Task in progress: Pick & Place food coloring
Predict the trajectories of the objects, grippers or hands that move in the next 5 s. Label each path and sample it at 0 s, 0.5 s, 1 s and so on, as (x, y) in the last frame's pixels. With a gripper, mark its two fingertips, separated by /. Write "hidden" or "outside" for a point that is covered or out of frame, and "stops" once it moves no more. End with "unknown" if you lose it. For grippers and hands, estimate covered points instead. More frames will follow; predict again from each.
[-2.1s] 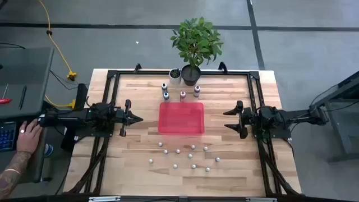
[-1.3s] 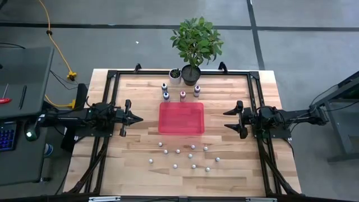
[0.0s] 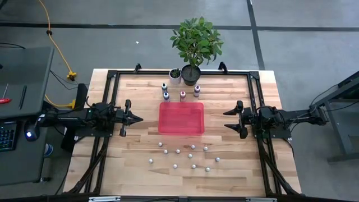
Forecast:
robot's right gripper: (223, 125)/(222, 115) (223, 125)/(222, 115) (223, 125)/(222, 115) (224, 124)/(223, 114) (224, 119)/(224, 109) (223, 119)/(224, 108) (228, 141)/(228, 129) (225, 160)/(224, 147) (211, 154)/(210, 141) (204, 151)/(207, 138) (216, 160)/(223, 152)

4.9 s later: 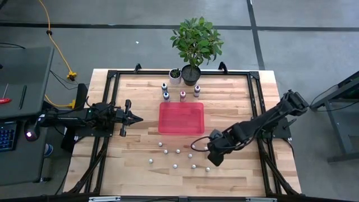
robot's right gripper: (216, 158)/(223, 150) (215, 161)/(222, 154) (215, 165)/(219, 156) (217, 165)/(218, 154) (219, 165)/(220, 154) (218, 166)/(219, 155) (217, 164)/(218, 155) (218, 162)/(218, 157) (218, 161)/(218, 158) (216, 158)/(216, 156) (208, 141)/(209, 139)

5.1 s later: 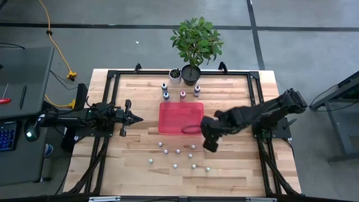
small white ball: (220, 139) hidden hidden hidden hidden hidden hidden hidden hidden (198, 111) (198, 111)
robot's right gripper: (206, 135)/(207, 133) (193, 115)/(194, 114) (194, 114)/(196, 113) (195, 110)/(197, 109) (196, 109)/(198, 108) (197, 112)/(198, 111) (196, 112)/(199, 111) (195, 111)/(201, 109) (200, 123)/(206, 119) (207, 145)/(208, 138) (206, 150)/(206, 142)

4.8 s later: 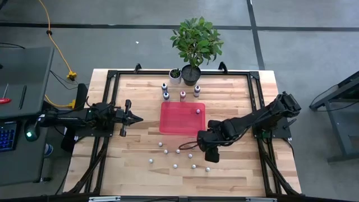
robot's right gripper: (207, 149)/(207, 141) (206, 152)/(208, 145) (205, 150)/(212, 146) (202, 148)/(209, 146) (204, 149)/(208, 147) (205, 149)/(207, 148) (204, 148)/(206, 147) (203, 137)/(204, 136) (198, 116)/(200, 115) (198, 117)/(199, 116) (198, 121)/(200, 119)

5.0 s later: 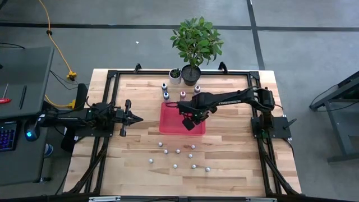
robot's right gripper: (198, 121)/(200, 120) (198, 117)/(200, 116) (199, 115)/(200, 114) (198, 116)/(201, 114) (198, 115)/(201, 113) (200, 113)/(203, 111) (201, 115)/(204, 112) (208, 131)/(211, 128) (216, 152)/(220, 149) (218, 169)/(220, 165) (210, 174)/(210, 169)

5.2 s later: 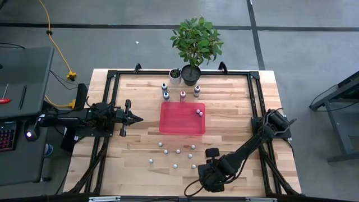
robot's right gripper: (209, 172)/(209, 168) (207, 171)/(207, 166) (206, 171)/(208, 167) (207, 169)/(210, 167) (207, 171)/(210, 168) (207, 172)/(209, 170) (207, 171)/(208, 170) (207, 169)/(208, 167) (205, 149)/(207, 148) (196, 126)/(198, 124) (189, 121)/(191, 120)

